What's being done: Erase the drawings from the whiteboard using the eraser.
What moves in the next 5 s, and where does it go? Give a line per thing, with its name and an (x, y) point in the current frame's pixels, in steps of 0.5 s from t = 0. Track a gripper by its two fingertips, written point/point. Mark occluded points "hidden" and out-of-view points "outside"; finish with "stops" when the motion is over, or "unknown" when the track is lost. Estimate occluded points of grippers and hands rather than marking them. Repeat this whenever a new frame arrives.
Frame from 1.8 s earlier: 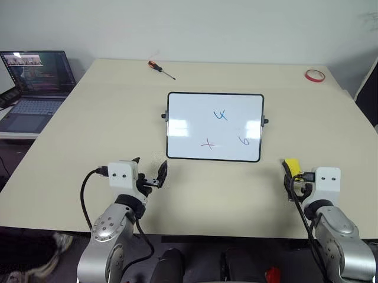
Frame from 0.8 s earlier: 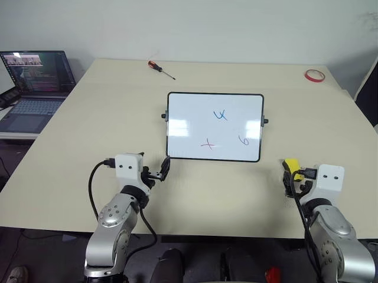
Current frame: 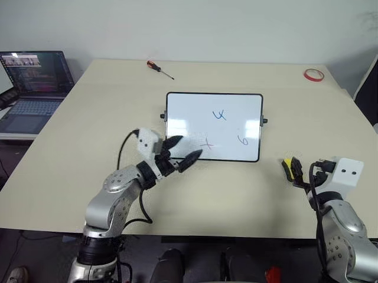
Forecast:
yellow whiteboard eraser: (293, 170) (293, 170) (293, 170) (293, 170) (292, 170) (289, 167) (290, 158) (279, 148) (257, 137) (244, 134) (250, 145)
left gripper: (183, 136)/(203, 150) (226, 153)/(233, 177) (230, 157)/(235, 183) (231, 160)/(235, 186) (229, 158)/(234, 185) (226, 155)/(232, 180) (216, 142)/(228, 164) (208, 139)/(222, 160) (203, 140)/(217, 160) (199, 139)/(214, 159) (198, 138)/(214, 157)
right gripper: (294, 157)/(328, 160) (280, 160)/(313, 160) (280, 161)/(310, 159) (277, 162)/(307, 158) (277, 161)/(301, 158) (279, 158)/(295, 158) (279, 150)/(295, 150) (268, 142)/(283, 141) (246, 133)/(261, 131) (233, 132)/(247, 128) (239, 144)/(252, 139)

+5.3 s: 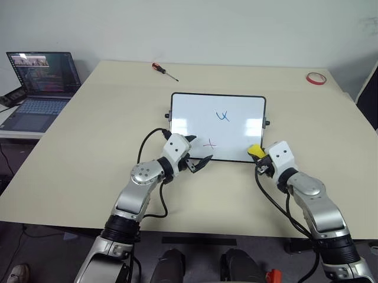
yellow whiteboard eraser: (259, 154) (256, 147) (250, 141) (258, 160) (269, 174) (261, 157) (233, 113) (224, 113) (211, 124) (223, 120) (229, 117)
left gripper: (197, 136)/(213, 155) (196, 137)/(213, 156) (196, 138)/(212, 156) (194, 140)/(211, 158) (187, 141)/(204, 159) (183, 141)/(201, 157) (182, 139)/(200, 156) (182, 137)/(200, 154) stops
right gripper: (247, 153)/(261, 147) (245, 145)/(258, 140) (239, 140)/(253, 135) (246, 158)/(261, 154) (256, 170)/(271, 165) (247, 153)/(262, 148) (221, 111)/(235, 106) (212, 112)/(225, 106) (200, 123)/(212, 117) (212, 120)/(225, 114) (219, 117)/(232, 111)

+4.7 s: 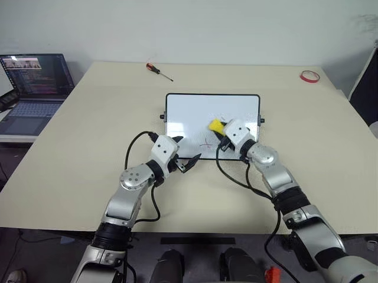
yellow whiteboard eraser: (219, 128) (236, 110) (230, 127) (240, 145) (250, 163) (249, 164) (231, 145) (219, 147) (218, 134) (214, 153) (215, 141)
left gripper: (184, 137)/(201, 154) (184, 136)/(202, 154) (185, 136)/(203, 153) (181, 147)/(199, 163) (176, 159)/(196, 174) (173, 158)/(193, 174) (172, 156)/(193, 170) (170, 153)/(191, 168) stops
right gripper: (209, 128)/(221, 121) (226, 110)/(239, 104) (221, 127)/(233, 121) (229, 144)/(242, 139) (237, 161)/(251, 156) (236, 162)/(250, 157) (219, 144)/(232, 138) (208, 147)/(220, 140) (209, 134)/(220, 127) (204, 153)/(214, 145) (206, 142)/(216, 135)

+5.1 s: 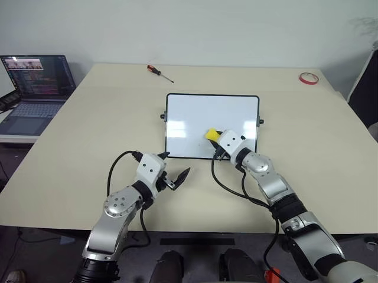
yellow whiteboard eraser: (216, 137) (204, 153) (211, 146) (235, 149) (269, 160) (294, 168) (305, 173) (297, 174) stops
left gripper: (169, 152)/(190, 167) (169, 152)/(190, 167) (169, 152)/(190, 167) (180, 148)/(199, 164) (204, 145)/(219, 165) (234, 153)/(242, 177) (249, 156)/(253, 183) (246, 155)/(251, 180) (237, 147)/(244, 171) (184, 145)/(201, 158) (141, 150)/(167, 154)
right gripper: (206, 138)/(217, 131) (196, 156)/(205, 147) (202, 147)/(212, 140) (223, 149)/(236, 143) (257, 158)/(271, 153) (282, 164)/(297, 160) (294, 168)/(309, 164) (286, 168)/(303, 163) (283, 163)/(311, 160) (287, 166)/(319, 165) (289, 170)/(322, 171)

